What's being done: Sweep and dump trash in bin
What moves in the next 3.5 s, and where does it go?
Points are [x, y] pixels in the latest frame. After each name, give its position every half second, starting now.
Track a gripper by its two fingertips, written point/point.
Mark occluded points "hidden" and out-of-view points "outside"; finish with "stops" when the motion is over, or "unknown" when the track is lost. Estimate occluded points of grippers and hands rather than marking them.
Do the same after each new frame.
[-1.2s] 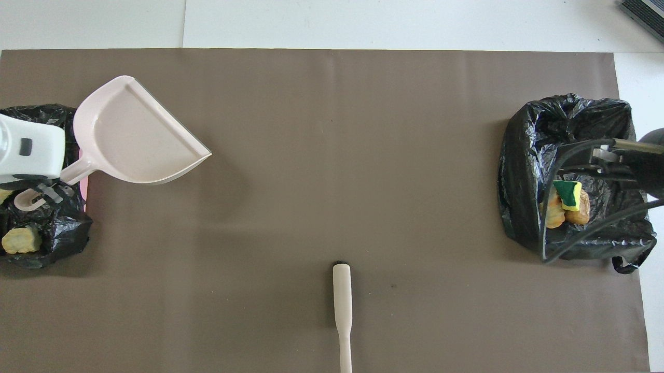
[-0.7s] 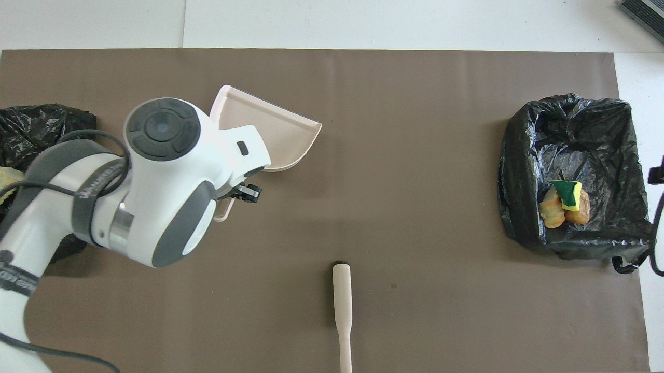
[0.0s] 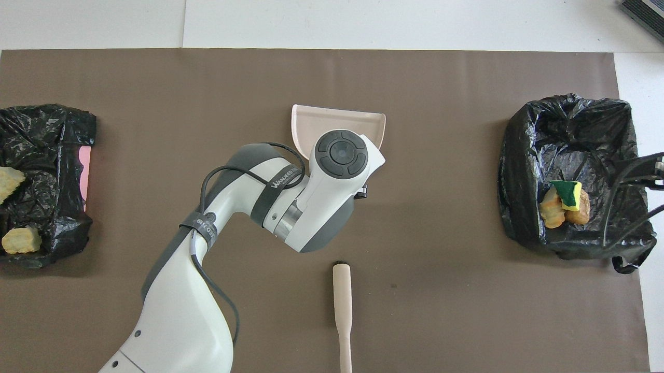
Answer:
robot's left gripper: [341, 192]/[328, 191] [343, 181]/[329, 181] [338, 169]/[297, 169] [221, 173]/[174, 167] [110, 188]/[54, 174] [54, 188]/outside [32, 176]/outside [34, 183]/outside
robot's right gripper: outside/[615, 180] outside/[653, 186] outside/[634, 178] outside/[626, 177] outside/[625, 183] stops

